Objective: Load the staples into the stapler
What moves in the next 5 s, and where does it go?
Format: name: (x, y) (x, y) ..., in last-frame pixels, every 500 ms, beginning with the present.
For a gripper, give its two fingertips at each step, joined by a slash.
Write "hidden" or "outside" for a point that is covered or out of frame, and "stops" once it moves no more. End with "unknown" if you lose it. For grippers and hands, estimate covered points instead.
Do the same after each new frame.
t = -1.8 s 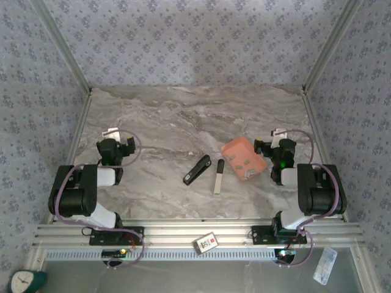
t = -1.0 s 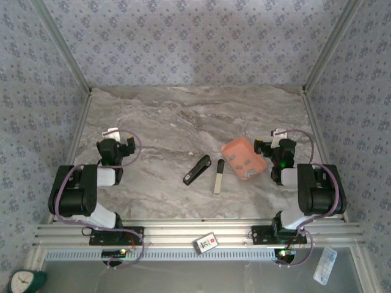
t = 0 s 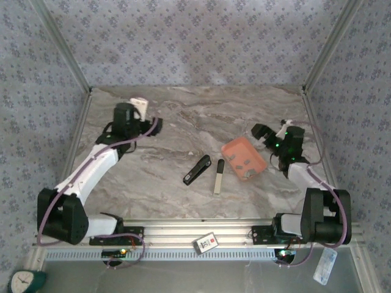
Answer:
black stapler: (197, 170) (197, 170) (197, 170) (197, 169) (196, 168) (199, 169) (201, 169) (202, 168) (198, 164) (195, 161) (191, 154)
robot's left gripper: (140, 116)/(159, 119) (187, 143)/(199, 154) (201, 151)/(210, 161) (201, 156)/(208, 163) (203, 157)/(205, 160) (200, 152)/(202, 156) (203, 158)/(203, 162) (204, 158)/(204, 162) (203, 157)/(203, 162) (192, 144)/(192, 149) (189, 134)/(190, 139)
robot's right gripper: (254, 127)/(266, 136) (236, 144)/(251, 150) (241, 145)/(257, 152) (241, 146)/(256, 152) (239, 147)/(254, 152) (226, 154)/(243, 145) (213, 171)/(222, 151) (207, 171)/(211, 158) (208, 166)/(210, 158) (211, 167)/(213, 160) (207, 168)/(210, 162)

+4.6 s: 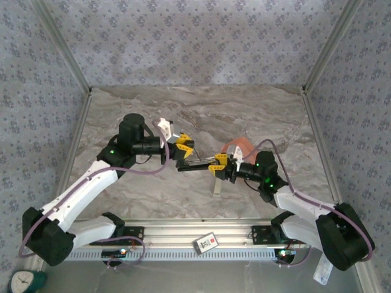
black stapler: (194, 160) (190, 152) (186, 144) (185, 143) (190, 145) (193, 150) (196, 147) (190, 150) (188, 150) (191, 144) (187, 144)
robot's left gripper: (191, 142)/(192, 147) (188, 131)/(190, 136) (182, 117)/(185, 122) (184, 119)/(186, 124) (191, 124)/(192, 129) (195, 128)/(196, 133) (166, 109)/(182, 121) (136, 132)/(154, 131) (130, 141)/(149, 139) (132, 145)/(150, 142) (133, 146)/(151, 142)
robot's right gripper: (210, 166)/(213, 160) (206, 169)/(209, 163) (204, 173)/(209, 163) (203, 168)/(209, 153) (189, 161)/(191, 145) (185, 154)/(186, 147) (189, 146)/(191, 144) (187, 144)/(191, 143) (185, 144)/(188, 143) (190, 137)/(194, 138) (183, 134)/(192, 135)

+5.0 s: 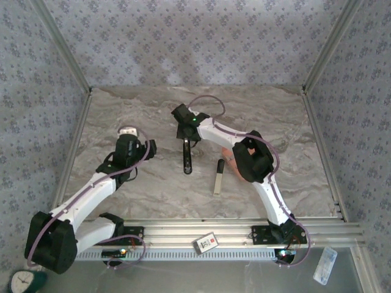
beige stapler with black cap: (219, 176) (219, 176) (219, 176) (219, 176) (219, 176) (219, 176) (219, 176) (218, 175) (213, 173) (206, 171) (203, 172)
robot's left gripper: (133, 146)/(151, 142) (130, 150)/(147, 146) (132, 152)/(149, 148) (141, 153)/(155, 150) (165, 147)/(179, 146) (173, 144)/(188, 144) (173, 144)/(188, 144) (168, 145)/(184, 145) (164, 144)/(178, 149) (179, 145)/(185, 162) (185, 159)/(184, 178)
robot's right gripper: (183, 134)/(192, 135) (181, 140)/(190, 141) (182, 133)/(189, 135) (181, 134)/(191, 137) (200, 147)/(211, 149) (219, 168)/(231, 170) (215, 170)/(226, 171) (215, 170)/(220, 170) (208, 166)/(213, 164) (200, 167)/(202, 162) (199, 175)/(199, 170)

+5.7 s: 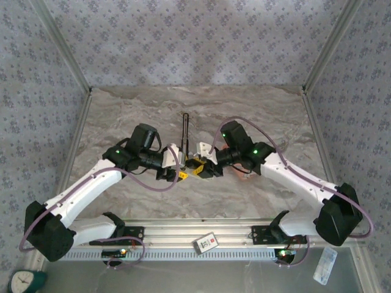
beige stapler with black cap: (198, 170) (196, 169) (195, 169) (198, 162) (201, 156) (187, 148) (188, 153) (190, 156) (196, 155) (203, 151) (206, 149)
robot's left gripper: (188, 165)/(187, 176) (186, 164)/(186, 173) (186, 164)/(186, 173) (186, 158)/(186, 167) (182, 150)/(183, 158) (179, 137)/(181, 145) (185, 147)/(185, 156) (185, 151)/(185, 160) (184, 148)/(185, 157) (182, 148)/(183, 156) (186, 150)/(187, 158)
robot's right gripper: (193, 172)/(192, 166) (191, 173)/(190, 160) (189, 168)/(189, 160) (200, 156)/(200, 153) (227, 149)/(228, 147) (237, 144)/(240, 142) (203, 155)/(208, 141) (187, 159)/(188, 145) (196, 151)/(197, 147) (213, 143)/(214, 138) (215, 139)/(216, 133)

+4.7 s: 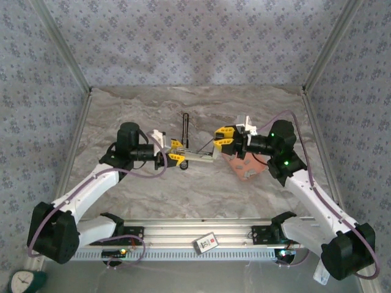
beige stapler with black cap: (205, 150) (206, 148) (208, 146) (210, 147) (213, 147) (213, 148) (212, 148) (211, 145) (204, 136) stops
robot's left gripper: (183, 149)/(184, 157) (187, 150)/(188, 158) (186, 148)/(189, 160) (189, 146)/(192, 161) (206, 143)/(207, 158) (211, 148)/(211, 158) (211, 152)/(211, 158) (211, 151)/(211, 152) (200, 138)/(202, 139) (196, 141)/(198, 141) (201, 138)/(202, 138)
robot's right gripper: (214, 140)/(215, 134) (215, 138)/(216, 133) (215, 132)/(217, 127) (216, 132)/(218, 126) (215, 134)/(216, 128) (214, 135)/(215, 129) (213, 136)/(214, 130) (219, 133)/(224, 124) (235, 128)/(244, 123) (238, 135)/(247, 134) (236, 143)/(245, 142)

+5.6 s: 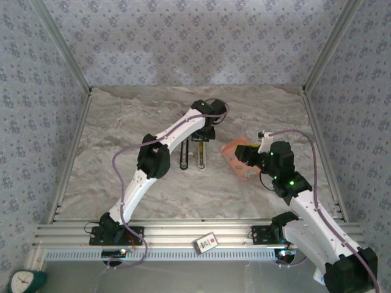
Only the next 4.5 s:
robot's left gripper: (200, 141)/(201, 141) (198, 139)/(205, 139) (193, 134)/(203, 133) (165, 151)/(181, 148) (158, 156)/(173, 151) (158, 156)/(172, 151) (158, 156)/(172, 151) (158, 156)/(173, 150) (158, 159)/(174, 153) (158, 160)/(173, 154)
robot's right gripper: (236, 146)/(245, 146) (236, 147)/(245, 147) (233, 150)/(243, 151) (232, 161)/(244, 162) (231, 172)/(243, 172) (230, 173)/(234, 174) (223, 172)/(227, 172) (227, 156)/(236, 156) (239, 160)/(246, 157) (232, 168)/(237, 164)

